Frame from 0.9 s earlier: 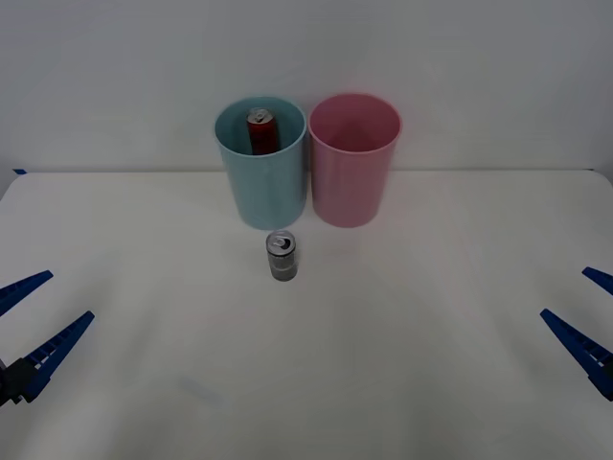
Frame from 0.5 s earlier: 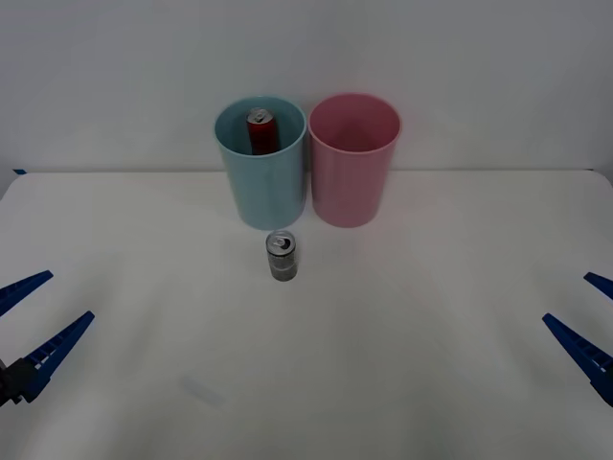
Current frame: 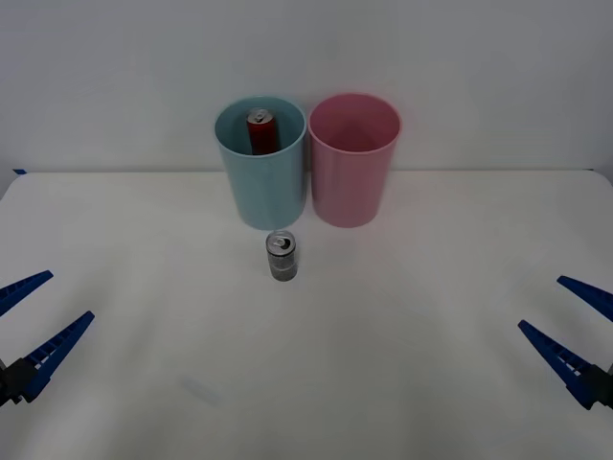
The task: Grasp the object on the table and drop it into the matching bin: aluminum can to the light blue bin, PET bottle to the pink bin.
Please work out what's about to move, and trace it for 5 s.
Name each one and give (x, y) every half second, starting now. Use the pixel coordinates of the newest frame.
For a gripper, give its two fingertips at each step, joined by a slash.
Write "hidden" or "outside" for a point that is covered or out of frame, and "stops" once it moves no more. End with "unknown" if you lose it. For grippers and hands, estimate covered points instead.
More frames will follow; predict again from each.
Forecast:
robot's right gripper: (530, 324)/(565, 284) (478, 317)/(514, 275) (432, 307)/(468, 264) (392, 300)/(428, 260) (354, 286)/(392, 249) (317, 282)/(356, 246) (289, 274)/(327, 241) (266, 273)/(303, 240) (257, 268)/(294, 237) (271, 257)/(282, 247) (275, 251)/(278, 249)

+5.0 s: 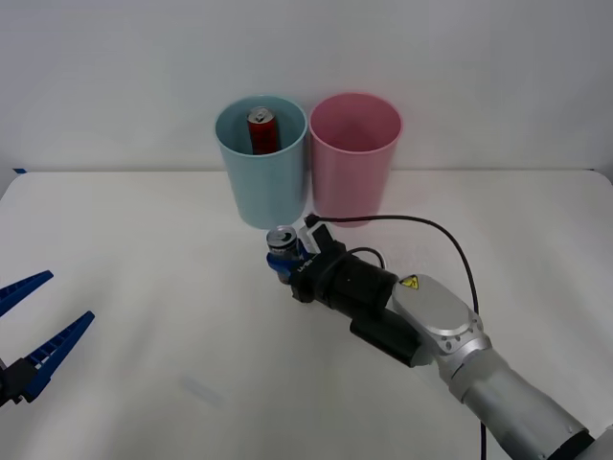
black and silver Pepsi can: (284, 254) (309, 247) (325, 213) (330, 148) (305, 92) (267, 80) (251, 85) (263, 121) (274, 156) stops
robot's right gripper: (275, 251)/(278, 249) (297, 243)/(300, 241) (310, 210)/(313, 208) (315, 140)/(318, 138) (289, 82)/(293, 80) (249, 75)/(253, 74) (234, 77)/(242, 73) (219, 84)/(265, 63) (245, 102)/(290, 76) (296, 133)/(338, 104) (354, 171)/(397, 141)

